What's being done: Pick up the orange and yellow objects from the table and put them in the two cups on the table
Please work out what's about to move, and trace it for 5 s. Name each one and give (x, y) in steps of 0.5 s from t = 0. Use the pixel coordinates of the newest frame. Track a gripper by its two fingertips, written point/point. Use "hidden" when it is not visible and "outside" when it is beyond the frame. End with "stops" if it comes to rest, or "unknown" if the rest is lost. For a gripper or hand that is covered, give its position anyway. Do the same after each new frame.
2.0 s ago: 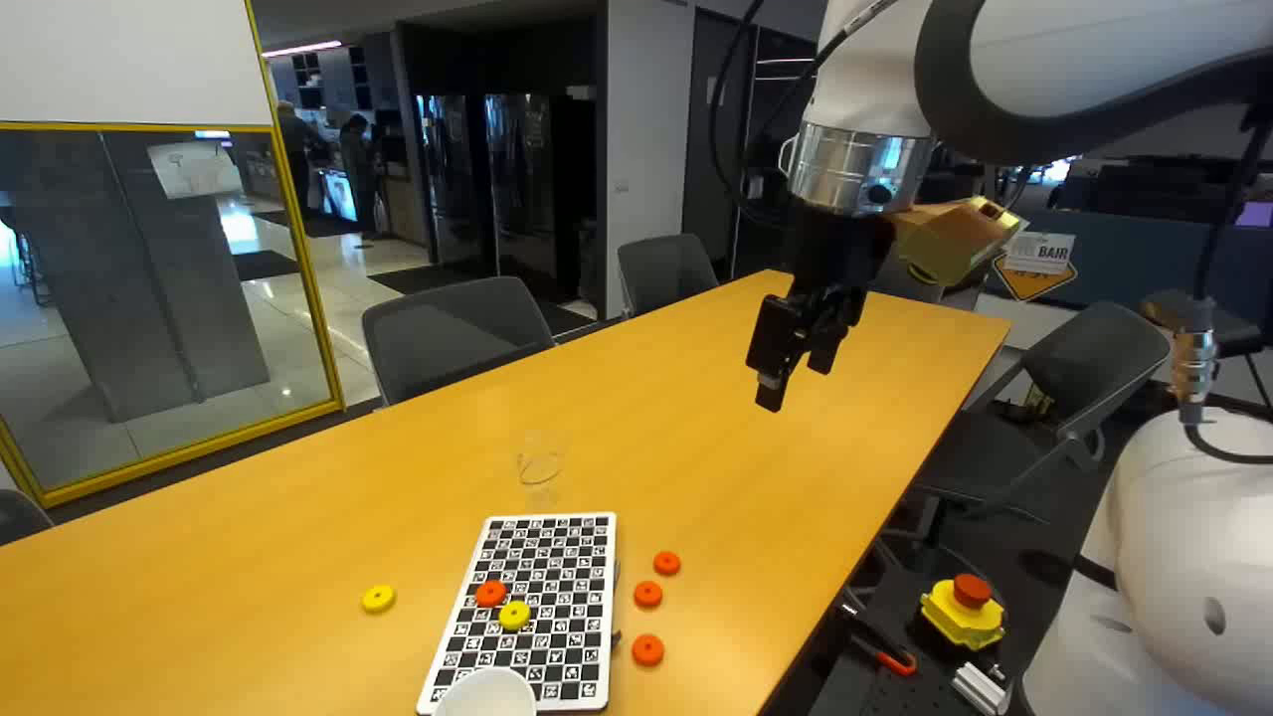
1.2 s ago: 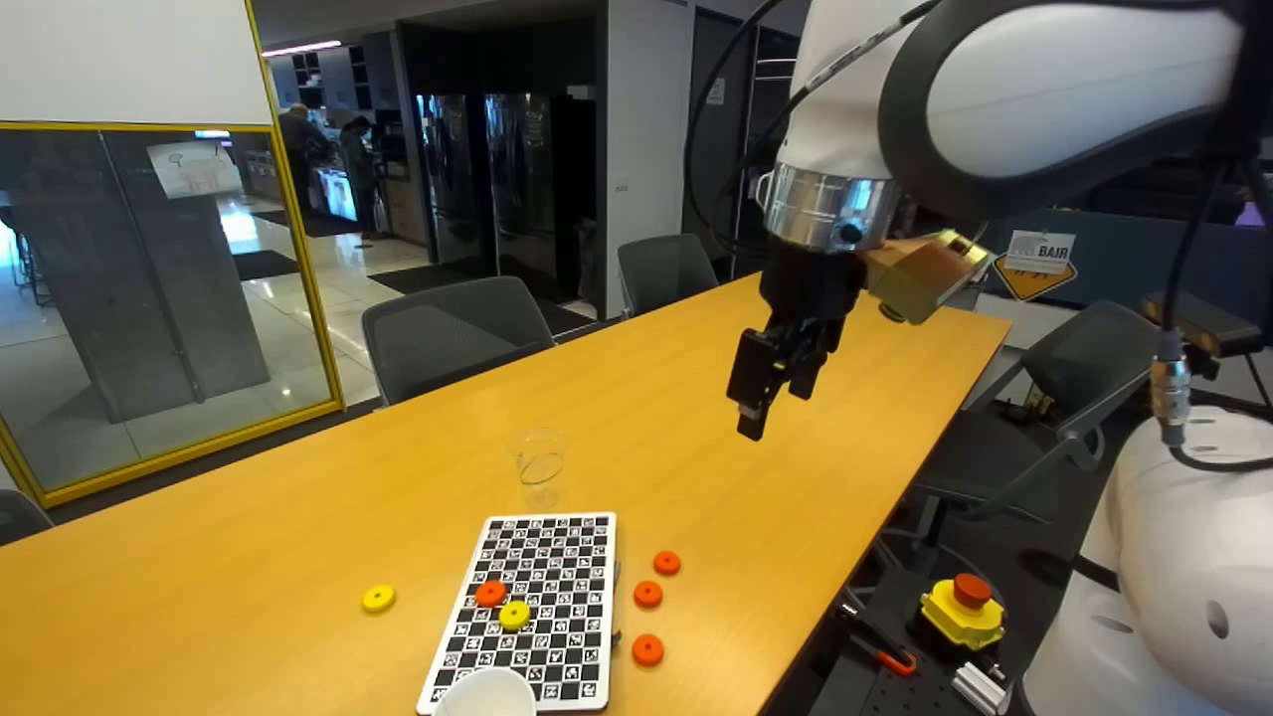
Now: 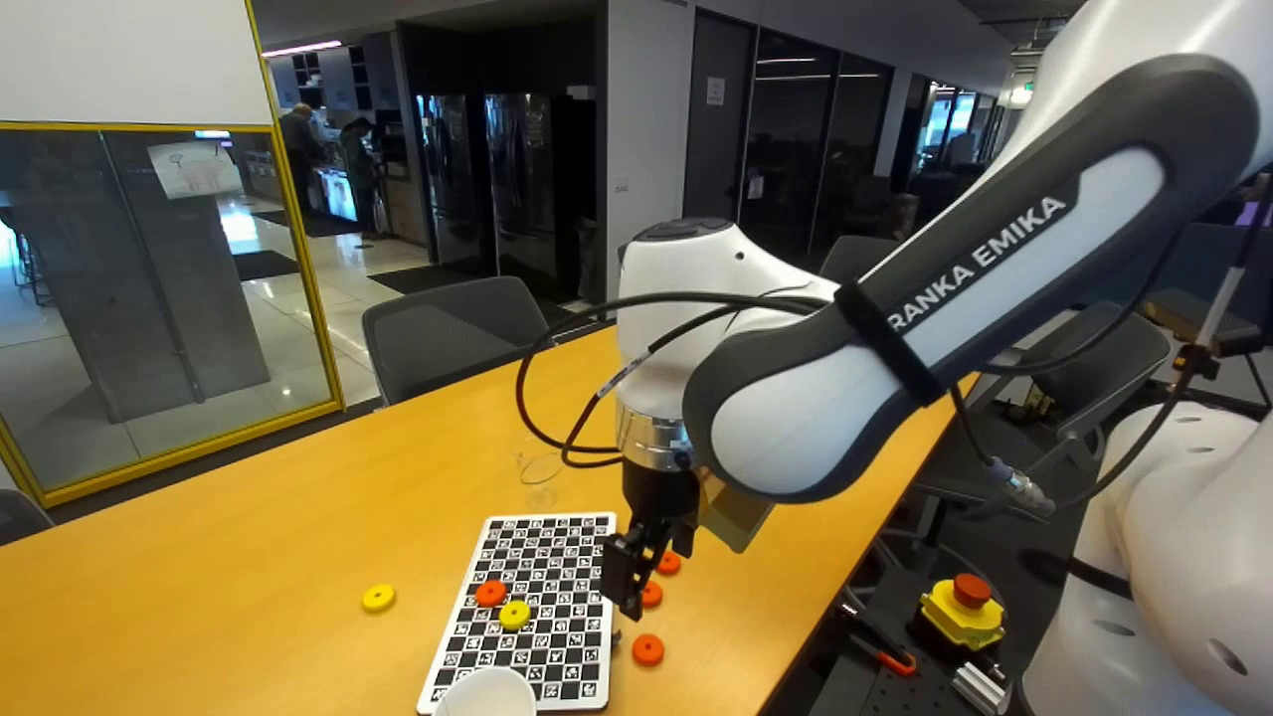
orange ring: (646, 648) (646, 648) (646, 648) (646, 648) (646, 648) (646, 648) (646, 648) (646, 648) (646, 645) (627, 623) (563, 632)
gripper: (679, 552)/(633, 610) (651, 580)/(615, 641) (652, 602)/(625, 663) (647, 615)/(622, 674) (650, 621)/(626, 681) (654, 622)/(629, 681) (654, 629)/(633, 680) (646, 636)/(633, 662) (650, 632)/(637, 658) (630, 604)/(615, 633) (560, 612)/(543, 648)

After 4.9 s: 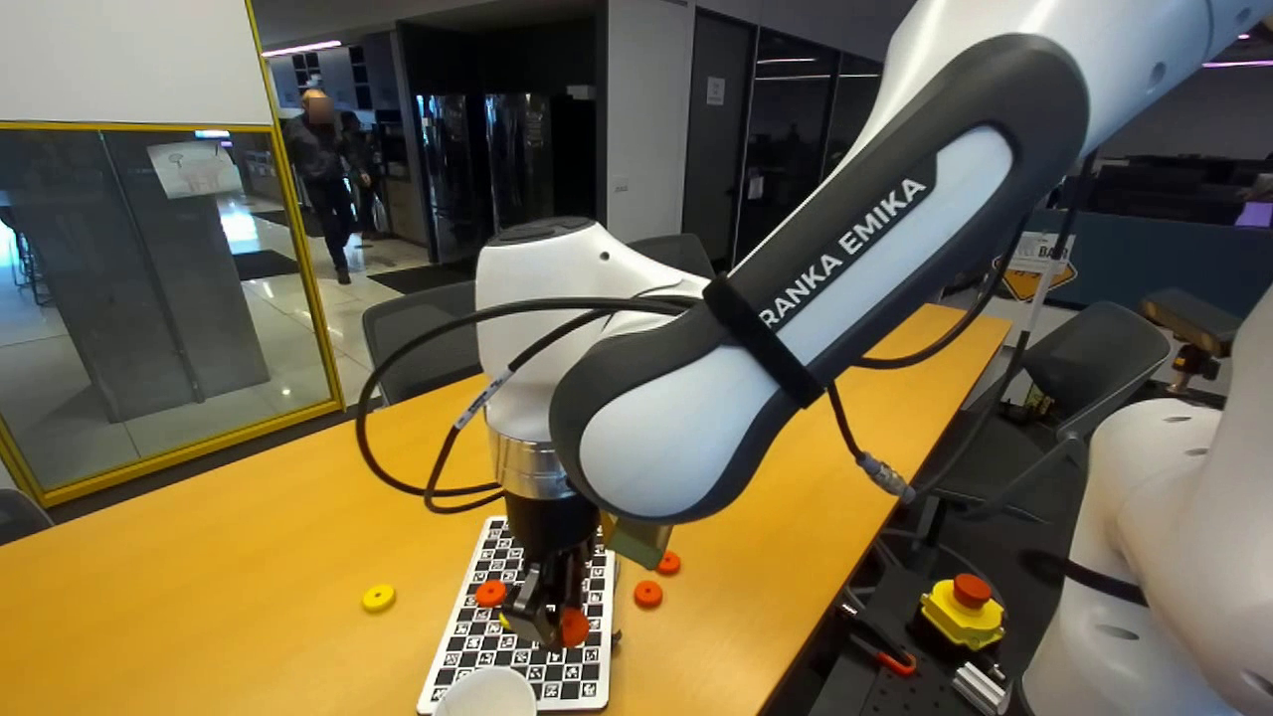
orange ring: (569, 626) (521, 668) (495, 691) hidden hidden hidden hidden hidden hidden hidden hidden
gripper: (569, 607)/(552, 643) (514, 652)/(497, 698) (491, 667)/(473, 714) (484, 680)/outside (489, 655)/outside (505, 587)/(460, 671) (591, 543)/(541, 599) (640, 553)/(586, 594) (651, 561)/(606, 603) (656, 569)/(619, 613) (659, 577)/(626, 622)

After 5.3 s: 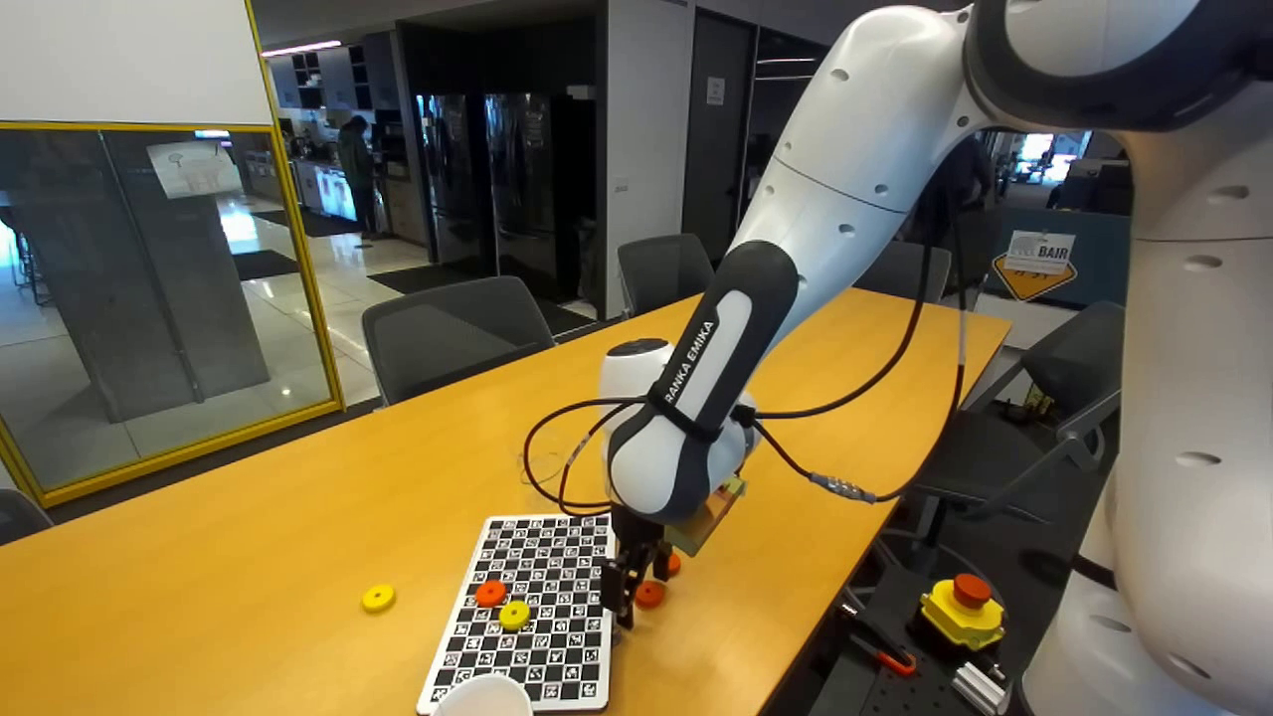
orange ring: (646, 593) (646, 593) (646, 593) (641, 591) (632, 588) (595, 595) (534, 620) (493, 664) (482, 691) hidden hidden
gripper: (659, 580)/(627, 623) (657, 578)/(625, 621) (654, 581)/(626, 619) (647, 586)/(632, 605) (643, 584)/(627, 604) (602, 573)/(583, 599) (533, 598)/(512, 634) (490, 642)/(469, 685) (482, 673)/outside (474, 685)/outside (491, 632)/outside

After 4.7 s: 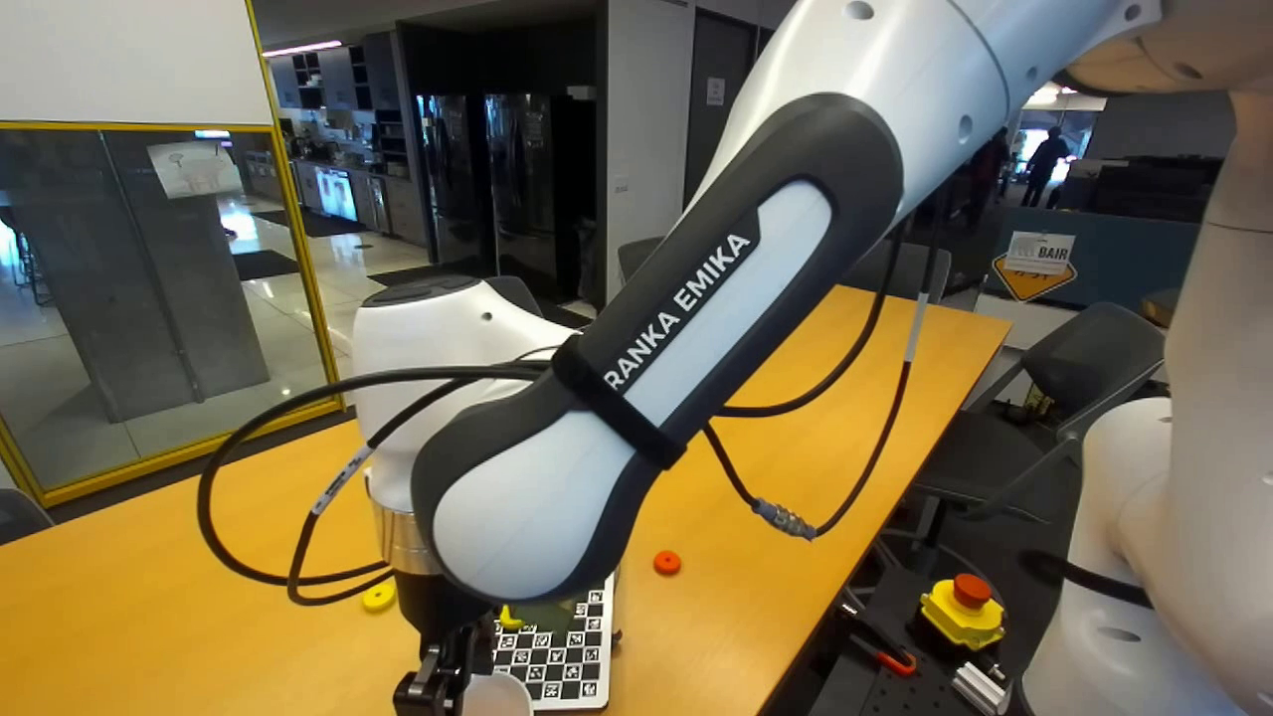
orange ring: (666, 563) (666, 563) (666, 563) (666, 563) (666, 563) (666, 563) (666, 563) (666, 563) (666, 563) (663, 565) (613, 571)
gripper: (478, 672)/outside (515, 582)/(473, 656) (615, 525)/(571, 574) (677, 529)/(631, 565) (690, 549)/(642, 580) (692, 561)/(643, 588) (690, 556)/(642, 580) (689, 550)/(640, 573) (680, 555)/(649, 569) (671, 558)/(649, 568) (620, 561)/(598, 578)

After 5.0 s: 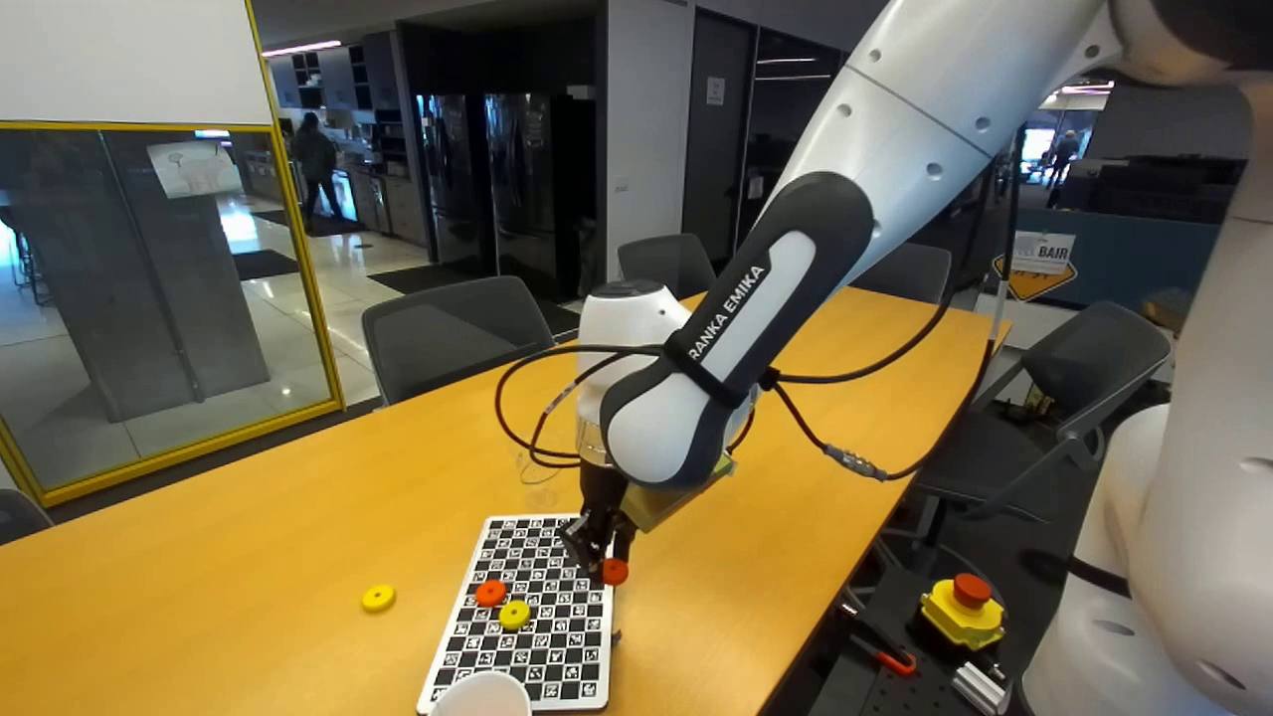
orange ring: (613, 571) (553, 604) (528, 636) (506, 667) (487, 694) hidden hidden hidden hidden hidden hidden
gripper: (620, 561)/(598, 578) (555, 587)/(533, 617) (503, 642)/(483, 684) (496, 668)/(479, 713) (480, 673)/outside (483, 666)/outside (487, 594)/(445, 679) (504, 541)/(443, 603) (510, 558)/(437, 607) (542, 569)/(476, 608) (545, 580)/(481, 613)

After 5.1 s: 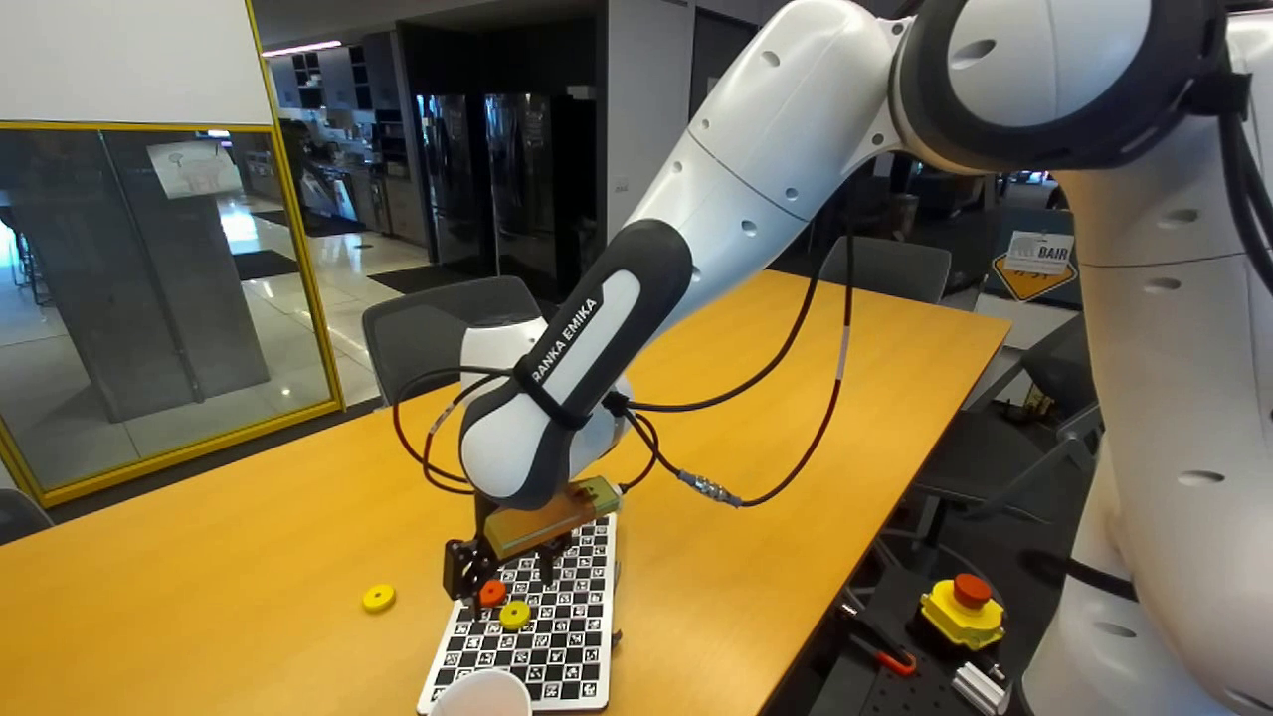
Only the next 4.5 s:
yellow ring: (513, 615) (513, 615) (513, 615) (513, 615) (513, 615) (513, 615) (519, 611) (519, 607) (533, 551) (539, 467)
gripper: (544, 582)/(480, 614) (545, 590)/(480, 622) (550, 592)/(485, 624) (553, 596)/(488, 629) (552, 594)/(488, 628) (550, 591)/(486, 626) (541, 602)/(505, 622) (537, 603)/(508, 618) (550, 547)/(522, 560) (555, 464)/(528, 476)

